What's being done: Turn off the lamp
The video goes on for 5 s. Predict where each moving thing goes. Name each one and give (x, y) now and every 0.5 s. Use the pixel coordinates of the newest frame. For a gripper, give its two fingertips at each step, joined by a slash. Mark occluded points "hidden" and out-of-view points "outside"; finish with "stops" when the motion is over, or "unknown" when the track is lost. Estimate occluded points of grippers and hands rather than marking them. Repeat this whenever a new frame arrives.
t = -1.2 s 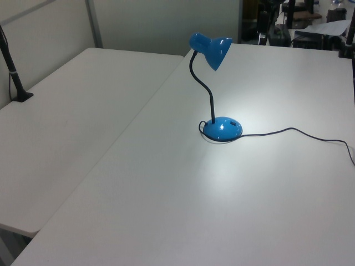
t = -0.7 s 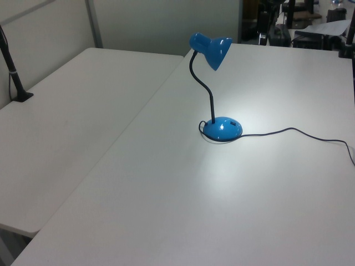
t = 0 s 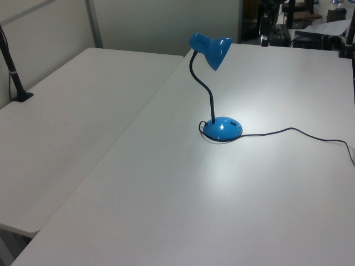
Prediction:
gripper: (268, 39)/(263, 46) (266, 44)/(266, 44) (266, 44)/(266, 44) (267, 46)/(267, 46) (274, 71)/(274, 71) (257, 102)/(257, 102) (243, 120)/(243, 120) (237, 122)/(237, 122) (236, 123)/(236, 123) (238, 126)/(238, 126) (258, 107)/(257, 107)

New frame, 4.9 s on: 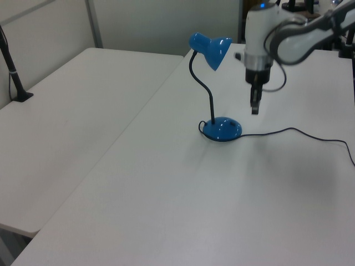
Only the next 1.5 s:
gripper: (254, 114)/(254, 114) (261, 82)/(261, 82) (256, 50)/(252, 57) (265, 35)/(258, 45)

